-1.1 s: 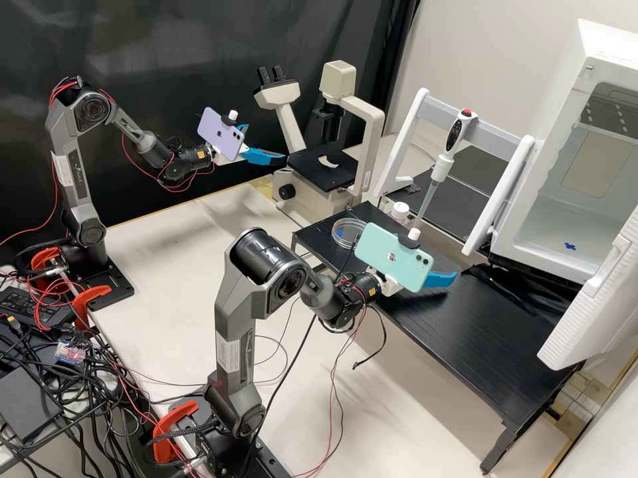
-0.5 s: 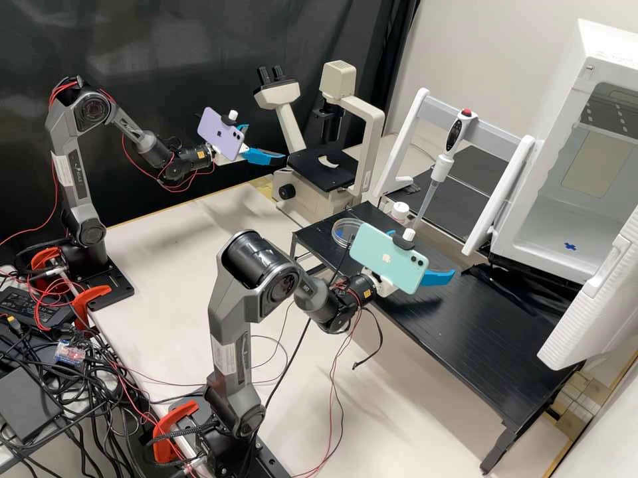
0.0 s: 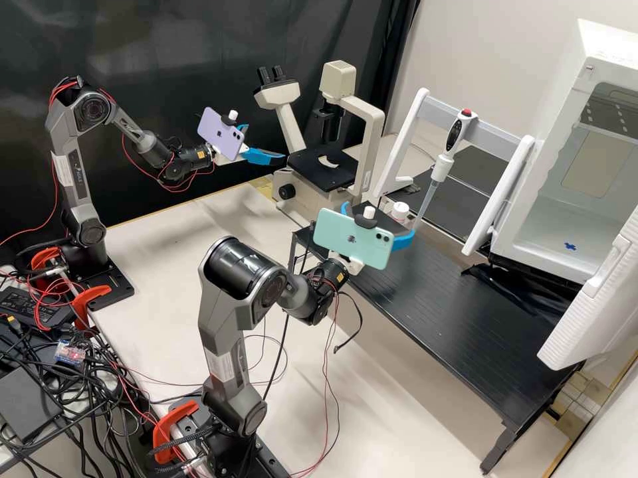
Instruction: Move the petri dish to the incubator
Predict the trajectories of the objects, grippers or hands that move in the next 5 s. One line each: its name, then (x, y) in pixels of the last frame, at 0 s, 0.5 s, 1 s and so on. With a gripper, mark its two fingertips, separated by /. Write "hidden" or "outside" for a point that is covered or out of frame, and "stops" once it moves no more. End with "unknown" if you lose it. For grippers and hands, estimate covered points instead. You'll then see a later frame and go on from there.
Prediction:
clear petri dish: hidden hidden (350, 233) (350, 233) (352, 233) (354, 233) (389, 242) (469, 263) (532, 265) (582, 254) hidden
robot's right gripper: (410, 236)/(349, 208) (387, 241)/(328, 221) (379, 245)/(325, 228) (369, 242)/(332, 230) (368, 245)/(332, 232) (368, 244)/(332, 232) (402, 255)/(366, 238) (486, 290)/(449, 260) (563, 287)/(524, 252) (607, 270)/(570, 236) (625, 262)/(589, 229)

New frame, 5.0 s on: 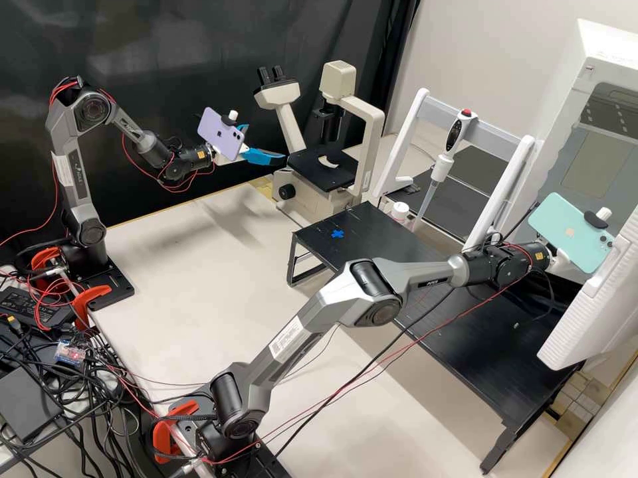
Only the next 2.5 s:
robot's right gripper: (625, 262)/(589, 229) (610, 257)/(574, 228) (615, 264)/(555, 220) (611, 272)/(552, 229) (598, 276)/(537, 230) (555, 268)/(495, 217)

